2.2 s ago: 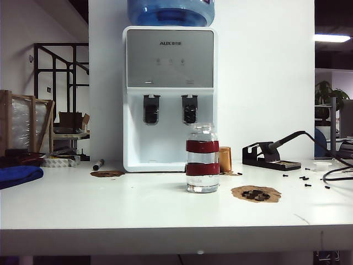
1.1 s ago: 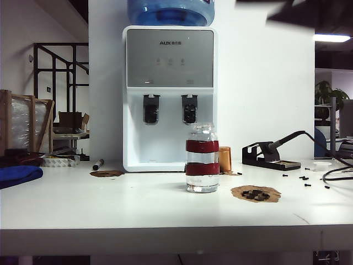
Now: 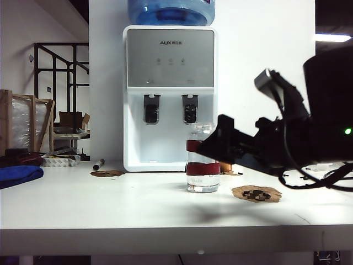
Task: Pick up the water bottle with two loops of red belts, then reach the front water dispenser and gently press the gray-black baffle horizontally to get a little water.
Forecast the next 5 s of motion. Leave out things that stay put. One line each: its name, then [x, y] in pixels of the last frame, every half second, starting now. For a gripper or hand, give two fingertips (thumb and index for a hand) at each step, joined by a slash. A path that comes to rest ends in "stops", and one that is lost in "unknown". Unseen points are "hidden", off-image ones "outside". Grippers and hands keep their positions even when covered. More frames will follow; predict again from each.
clear bottle with two red bands: [202, 158] [202, 158] [202, 158] [202, 158] [202, 156] [202, 156] [201, 157] [201, 157] [197, 147] [191, 131] [187, 127]
robot's right gripper: [196, 149]/[231, 159] [194, 158]/[230, 160] [188, 154]/[222, 152] [182, 156]/[215, 154] [186, 160]/[219, 156] [181, 156]/[213, 153] [181, 156]/[210, 153] [184, 155]/[207, 152] [185, 138]/[208, 137] [173, 102]/[196, 102] [173, 135]/[195, 134]

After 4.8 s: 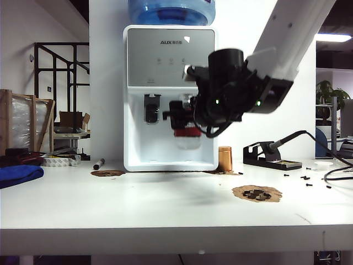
clear bottle with two red bands: [188, 121] [188, 132] [191, 132] [192, 131] [192, 131] [193, 129] [203, 127] [186, 135] [158, 147] [149, 164] [144, 163]
robot's right gripper: [174, 120]/[196, 119] [177, 128]/[199, 125] [182, 130]/[203, 127] [180, 130]/[201, 127] [179, 129]/[200, 126] [179, 128]/[201, 125] [192, 127]/[216, 125] [170, 133]/[194, 132] [137, 138]/[157, 140] [128, 164]/[149, 159] [122, 162]/[146, 157]

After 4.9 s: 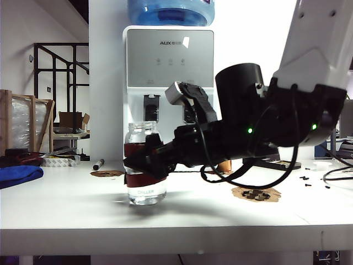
robot's right gripper: [124, 163]/[147, 156] [121, 160]/[145, 157] [121, 160]/[145, 157] [116, 162]/[147, 158] [117, 159]/[151, 156] [180, 149]/[191, 149] [256, 128]/[259, 128] outside outside outside outside

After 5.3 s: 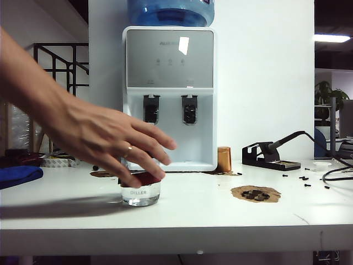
clear bottle with two red bands: [141, 165] [133, 63] hidden hidden hidden hidden [42, 120] hidden hidden hidden hidden
human hand with ring: [129, 144]/[175, 146] [130, 45]/[161, 51] outside outside outside outside [63, 111]/[63, 119] [90, 118]/[91, 124] outside outside outside

